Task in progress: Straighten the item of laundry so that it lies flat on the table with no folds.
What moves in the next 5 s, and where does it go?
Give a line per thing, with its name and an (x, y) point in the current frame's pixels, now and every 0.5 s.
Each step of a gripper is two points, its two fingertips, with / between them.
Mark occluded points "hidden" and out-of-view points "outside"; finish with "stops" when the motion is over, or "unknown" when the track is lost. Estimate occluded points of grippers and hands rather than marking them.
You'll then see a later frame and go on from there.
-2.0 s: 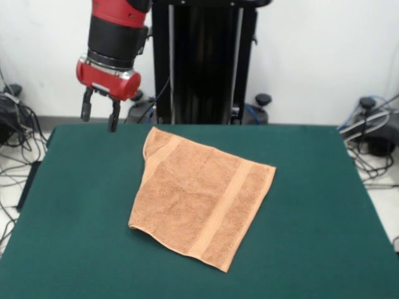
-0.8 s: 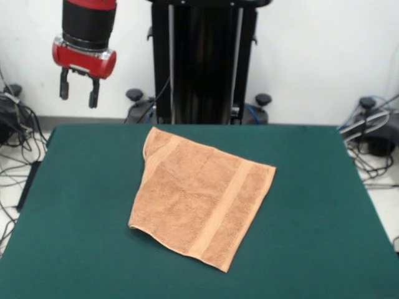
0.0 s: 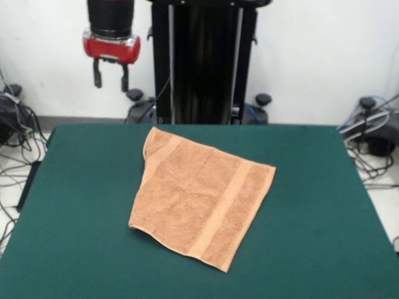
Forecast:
gripper: (124, 90)/(104, 87) (157, 96)/(138, 95) (174, 102)/(157, 102) (171, 104)/(155, 103) (161, 104)/(145, 102) (149, 110)/(132, 108) (139, 127)/(122, 125) (135, 144)/(118, 142) (138, 155)/(121, 152) (135, 166)/(118, 163) (144, 176)/(126, 172)

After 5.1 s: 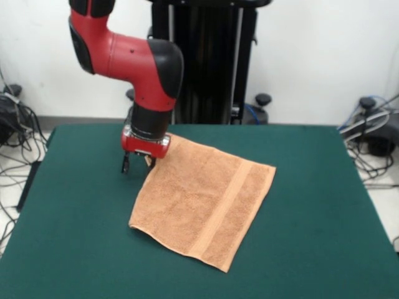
gripper: (146, 177)/(129, 173) (147, 178)/(130, 174) (147, 178)/(130, 174) (152, 174)/(135, 169) (155, 134)/(137, 128) (153, 127)/(135, 120) (171, 143)/(154, 137) (173, 155)/(156, 150) (172, 167)/(155, 162) (170, 172)/(154, 167) (166, 176)/(149, 171)

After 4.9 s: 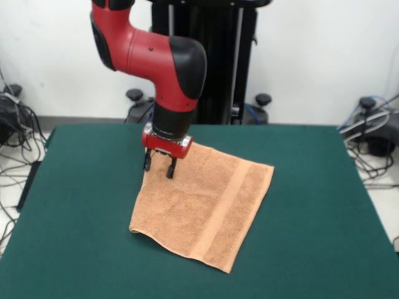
gripper: (167, 176)/(150, 170) (163, 179)/(146, 173) (161, 183)/(144, 177) (165, 185)/(148, 179) (191, 201)/(173, 195) (203, 209)/(186, 201) (202, 209)/(185, 201) (203, 210)/(186, 201) (203, 210)/(188, 199) (203, 210)/(189, 199) (204, 210)/(190, 197)

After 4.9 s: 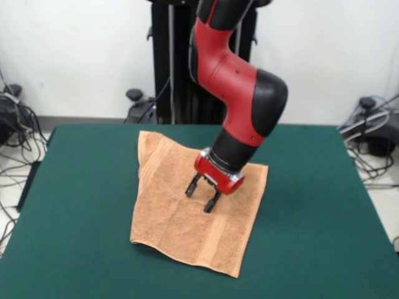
orange towel: (195, 204) (201, 207) (213, 211) stops
gripper: (204, 210)/(189, 198) (210, 212)/(198, 198) (233, 218)/(220, 205) (263, 222)/(250, 209) (260, 207)/(245, 195) (207, 139)/(194, 129) (194, 116)/(180, 108) (157, 104)/(142, 96) (103, 78)/(90, 70) (84, 85)/(68, 77) (100, 104)/(83, 98)

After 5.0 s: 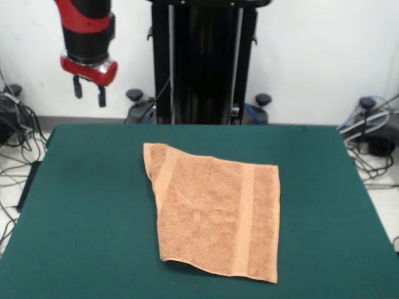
gripper: (100, 104)/(83, 98) (112, 108)/(95, 102) (122, 111)/(104, 106) (133, 117)/(116, 113) (127, 124)/(110, 119) (120, 123)/(103, 118) (111, 121)/(95, 116) (116, 116)/(99, 111) (122, 115)/(105, 111) (132, 118)/(114, 114) (150, 120)/(132, 117)

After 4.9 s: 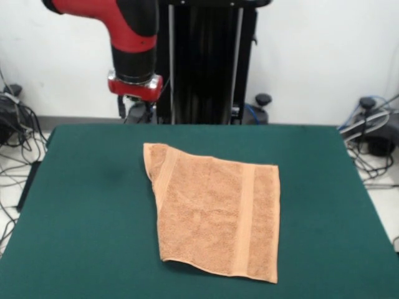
gripper: (147, 120)/(128, 117) (162, 116)/(144, 114) (171, 120)/(154, 117) (176, 135)/(159, 133) (177, 136)/(160, 134) (165, 129)/(149, 126) (131, 93)/(115, 90) (117, 73)/(101, 69) (110, 80)/(94, 77) (95, 119)/(78, 116) (103, 168)/(84, 165)

